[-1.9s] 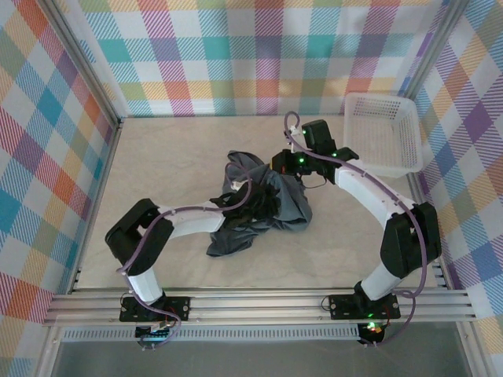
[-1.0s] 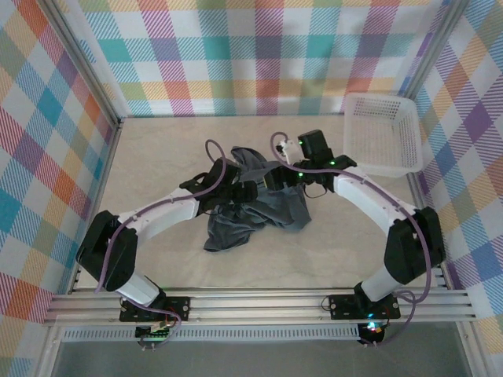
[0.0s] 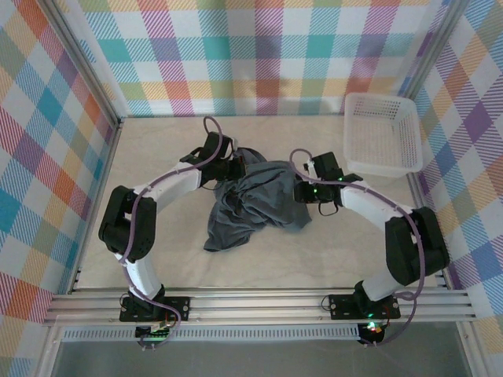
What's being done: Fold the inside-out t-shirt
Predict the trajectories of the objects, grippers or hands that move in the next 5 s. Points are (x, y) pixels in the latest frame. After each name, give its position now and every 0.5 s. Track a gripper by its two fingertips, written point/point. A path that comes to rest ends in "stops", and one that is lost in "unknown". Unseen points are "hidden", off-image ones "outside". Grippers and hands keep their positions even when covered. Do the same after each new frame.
dark grey t-shirt: (255, 201) (255, 201) (255, 201) (261, 203) (263, 203) (264, 203) (264, 203) (267, 204) (272, 206) stops
robot's left gripper: (239, 168)/(239, 167) (239, 173)/(256, 176) (254, 180)/(254, 180) (260, 167)/(261, 167) (254, 162)/(254, 162) (217, 178)/(232, 177) (245, 184)/(266, 180) (275, 163)/(276, 163) (274, 164)/(274, 164) (269, 162)/(269, 161) (242, 159)/(253, 157)
robot's right gripper: (298, 193)/(309, 192) (276, 191)/(285, 194) (289, 195)/(289, 195) (280, 191)/(299, 184) (263, 170)/(263, 170) (276, 160)/(276, 160) (276, 163)/(276, 163) (299, 152)/(299, 152) (308, 167)/(319, 167) (285, 167)/(285, 167) (287, 152)/(287, 152)

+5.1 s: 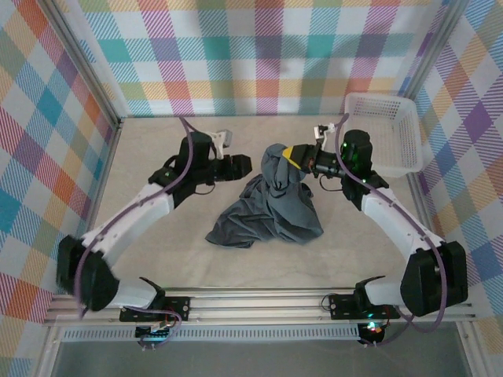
robot's left gripper: (236, 161)/(248, 160) (272, 174)/(278, 176) (269, 161)/(270, 161) (265, 161)/(265, 161) (257, 158)/(257, 158) (227, 154)/(227, 154) (222, 158)/(226, 158) (270, 196)/(282, 199) (252, 189)/(267, 191) (240, 186)/(255, 186) (238, 186)/(253, 186)
robot's right gripper: (286, 150)/(286, 150) (285, 152)/(285, 152) (291, 161)/(295, 164) (283, 192)/(292, 186) (284, 188)/(284, 188) (295, 174)/(295, 174) (300, 170)/(300, 170) (304, 162)/(304, 162) (335, 183)/(340, 188) (312, 197)/(322, 198) (304, 224)/(315, 218)

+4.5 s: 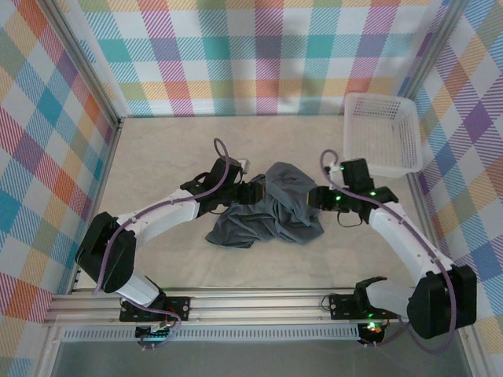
dark grey t-shirt: (271, 210) (270, 210) (271, 210) (271, 189) (270, 167) (269, 176) (268, 185) (268, 187) (267, 183) (260, 178) (255, 175)
robot's left gripper: (240, 186)/(255, 186) (238, 186)/(253, 186) (223, 198)/(239, 197) (235, 225)/(249, 224) (187, 136)/(188, 136) (136, 65)/(136, 65) (206, 98)/(224, 95) (200, 186)/(219, 181) (217, 202)/(218, 202) (197, 153)/(204, 149) (178, 197)/(190, 189)
robot's right gripper: (313, 197)/(322, 197) (304, 224)/(315, 218) (309, 206)/(309, 206) (304, 178)/(304, 178) (353, 124)/(353, 124) (386, 102)/(386, 102) (380, 149)/(380, 149) (355, 170)/(355, 170) (345, 169)/(345, 170) (335, 183)/(335, 183) (330, 199)/(330, 199)

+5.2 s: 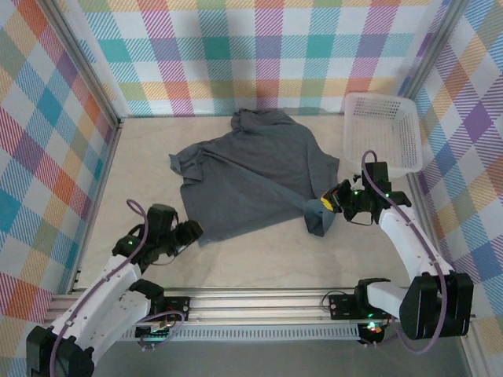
dark grey t-shirt: (255, 175) (255, 175) (255, 175) (258, 163) (249, 138) (265, 131) (265, 95) (263, 114) (262, 149) (264, 181) (266, 193)
robot's left gripper: (181, 236)/(193, 227) (190, 244)/(198, 235) (194, 239)/(199, 232) (191, 230)/(191, 229) (105, 100)/(106, 100) (87, 72)/(87, 72) (116, 41)/(117, 41) (123, 83)/(124, 82) (179, 193)/(179, 193) (144, 222)/(160, 209) (170, 169)/(179, 163)
robot's right gripper: (325, 198)/(325, 198) (324, 197)/(324, 197) (324, 197)/(324, 197) (327, 191)/(327, 191) (403, 76)/(403, 76) (437, 4)/(437, 4) outside (390, 16)/(390, 16) (334, 172)/(334, 172) (358, 216)/(360, 229) (331, 170)/(335, 174)

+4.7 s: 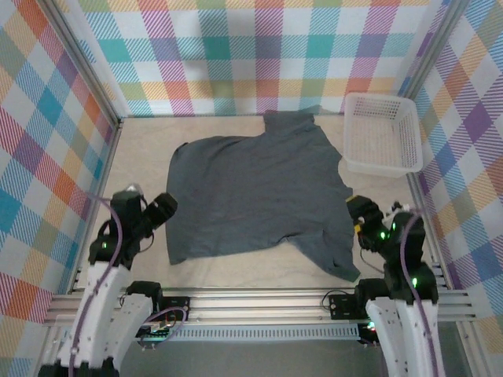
dark grey t-shirt: (266, 193) (266, 193) (263, 190) (258, 188) (256, 188) (256, 188) (260, 188) stops
robot's left gripper: (146, 212)/(163, 199) (183, 160)/(185, 159) (182, 145)/(182, 144) (176, 149)/(185, 139) (159, 171)/(173, 157) (151, 200)/(170, 182) (143, 251)/(159, 229) (151, 258)/(159, 244) (151, 258)/(159, 246) (151, 258)/(158, 249) (152, 258)/(157, 251)
robot's right gripper: (351, 198)/(358, 217) (327, 187)/(328, 187) (313, 210)/(313, 210) (311, 200)/(314, 202) (338, 230)/(344, 236) (337, 228)/(339, 229) (348, 217)/(348, 217) stops

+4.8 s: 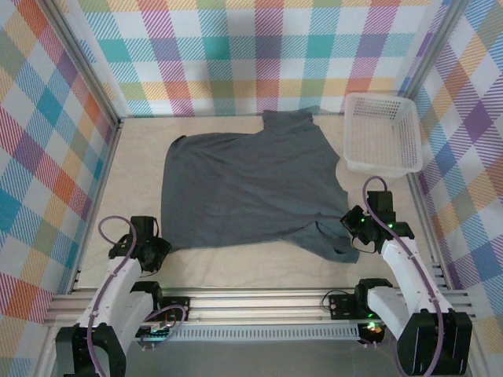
dark grey t-shirt: (262, 188) (262, 188) (262, 188) (263, 189) (264, 186) (264, 180) (264, 178) (263, 176) (263, 175) stops
robot's left gripper: (152, 258)/(158, 249) (152, 250)/(157, 243) (156, 250)/(161, 243) (159, 246)/(159, 246) (149, 248)/(149, 248) (151, 213)/(152, 213) (158, 200)/(158, 199) (160, 192)/(161, 192) (148, 188)/(158, 177) (159, 198)/(173, 189) (169, 189)/(183, 180)
robot's right gripper: (350, 220)/(350, 220) (350, 220)/(350, 220) (350, 220)/(350, 220) (350, 221)/(350, 221) (354, 230)/(354, 230) (351, 202)/(351, 202) (350, 192)/(350, 192) (348, 192)/(349, 194) (347, 202)/(358, 212) (341, 226)/(341, 226) (323, 139)/(332, 149)

